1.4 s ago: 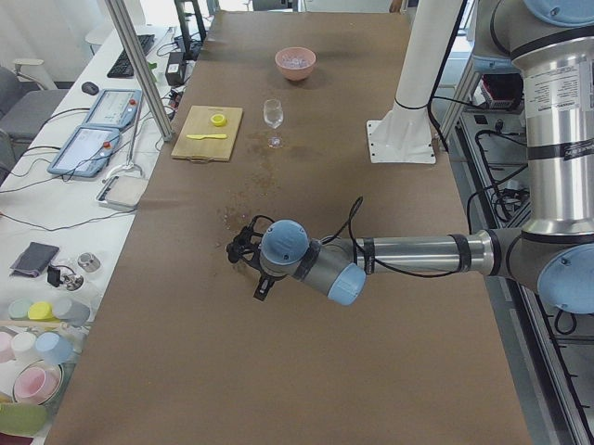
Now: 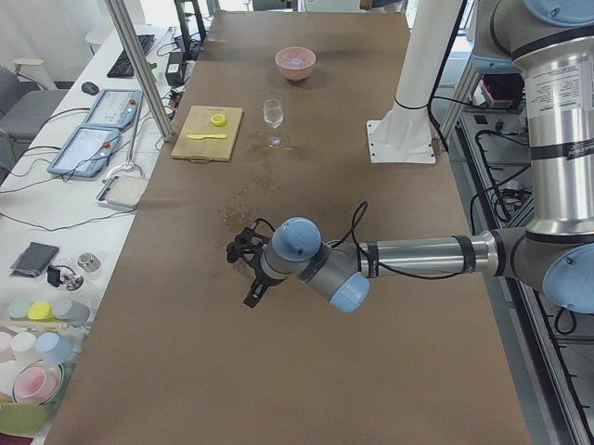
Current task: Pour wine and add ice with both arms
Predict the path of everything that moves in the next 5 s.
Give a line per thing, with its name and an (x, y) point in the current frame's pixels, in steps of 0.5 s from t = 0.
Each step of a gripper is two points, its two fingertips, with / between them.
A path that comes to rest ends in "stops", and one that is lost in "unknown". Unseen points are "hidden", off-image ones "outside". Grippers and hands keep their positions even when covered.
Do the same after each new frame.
robot's left gripper: (250, 298)/(267, 270) (248, 291)/(265, 264) (245, 288)/(261, 262) (242, 283)/(257, 258) (245, 273)/(256, 250) (239, 272)/(248, 249) (234, 269)/(241, 246) (235, 267)/(241, 245) (231, 269)/(236, 247) stops

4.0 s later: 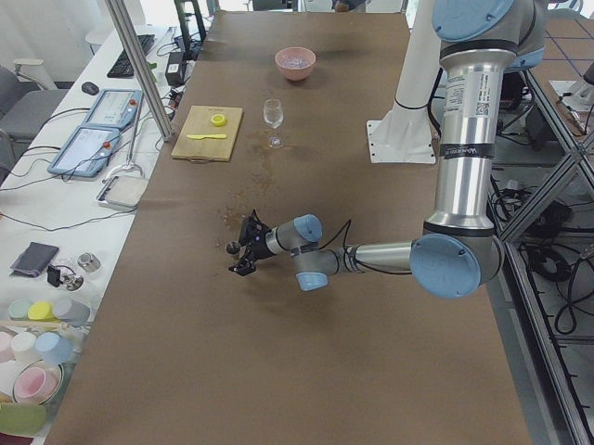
steel jigger: (235, 256) (233, 254) (230, 253) (229, 245) (231, 196) (235, 151) (249, 134) (263, 116) (268, 109) stops
robot's left gripper: (231, 269)/(236, 247) (229, 269)/(234, 248) (228, 269)/(233, 249) (227, 256)/(228, 250) (223, 205)/(225, 199) (232, 161)/(234, 157) (244, 129)/(247, 126) (256, 120)/(259, 119) (260, 114)/(264, 114) stops

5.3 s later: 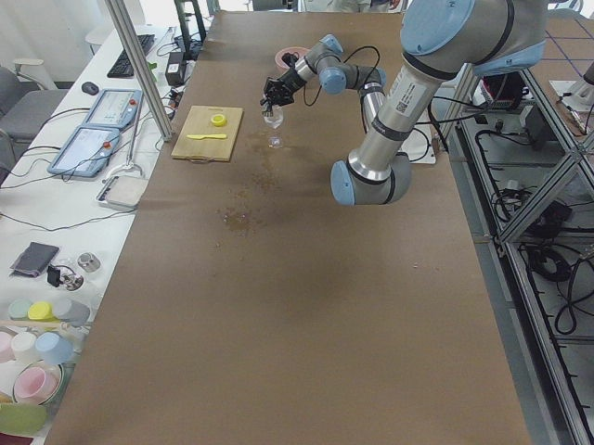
steel jigger: (268, 105) (269, 104) (269, 103) (269, 104) (265, 131) (260, 178) (255, 225) (255, 244) (258, 250) (260, 257) (261, 258)
robot's left gripper: (261, 105)/(265, 108) (262, 107)/(266, 111) (263, 107)/(267, 111) (263, 103)/(267, 107) (257, 117)/(261, 120) (257, 161)/(260, 160) (251, 229)/(253, 224) (249, 259)/(251, 253) (248, 265)/(254, 249) (253, 268)/(262, 243) (257, 268)/(266, 242)

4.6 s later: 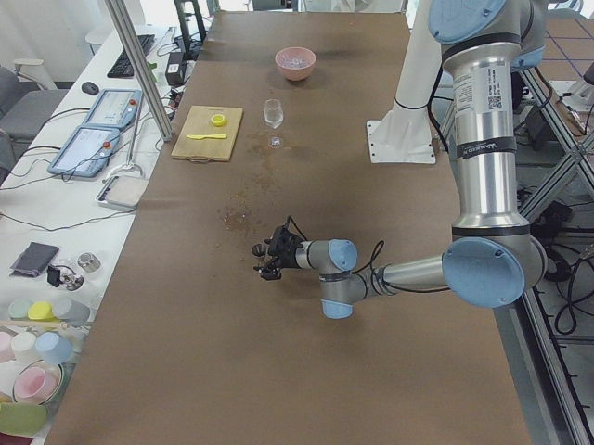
robot's left gripper: (255, 268)/(265, 243) (253, 266)/(261, 239) (240, 261)/(244, 231) (241, 282)/(249, 252) (242, 286)/(250, 257) stops
robot's right gripper: (289, 13)/(284, 9) (289, 14)/(284, 10) (289, 13)/(284, 10) (288, 14)/(281, 11) (289, 29)/(283, 26) (292, 49)/(286, 45) (299, 62)/(292, 56) (301, 65)/(295, 60) (300, 67)/(295, 62) (299, 67)/(295, 64) (296, 65)/(294, 63)

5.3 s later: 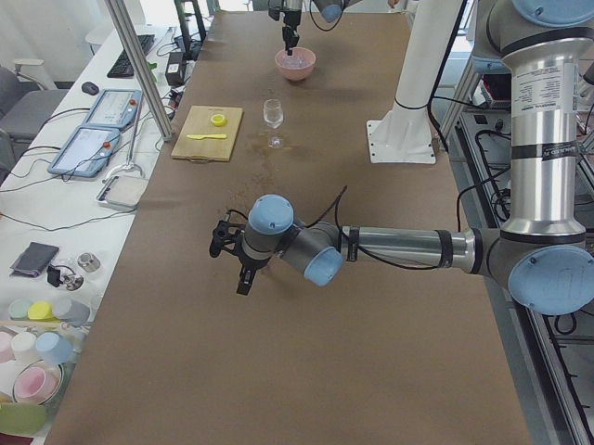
clear ice cube: (290, 54) (281, 75) (276, 90) (274, 101) (274, 112) (274, 121) stops
robot's right gripper: (290, 59)/(288, 57) (283, 78)/(283, 76) (274, 94)/(274, 92) (273, 99)/(273, 95) (273, 97)/(273, 90) (273, 76)/(271, 69) (275, 46)/(271, 38) (277, 23)/(272, 17) (277, 17)/(273, 11) stops

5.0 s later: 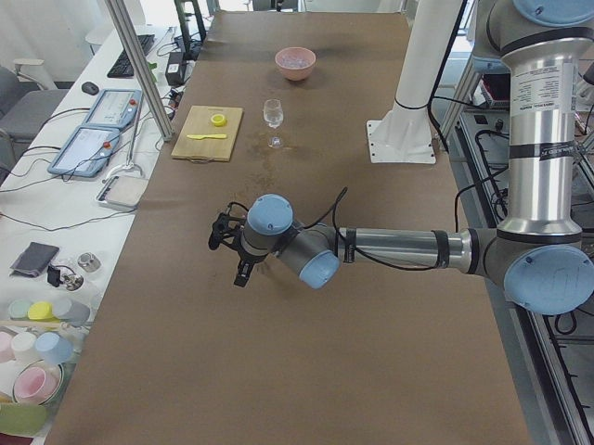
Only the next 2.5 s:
robot's left gripper: (240, 278)/(250, 249) (245, 276)/(257, 247) (249, 286)/(261, 257) (251, 297)/(263, 268) stops

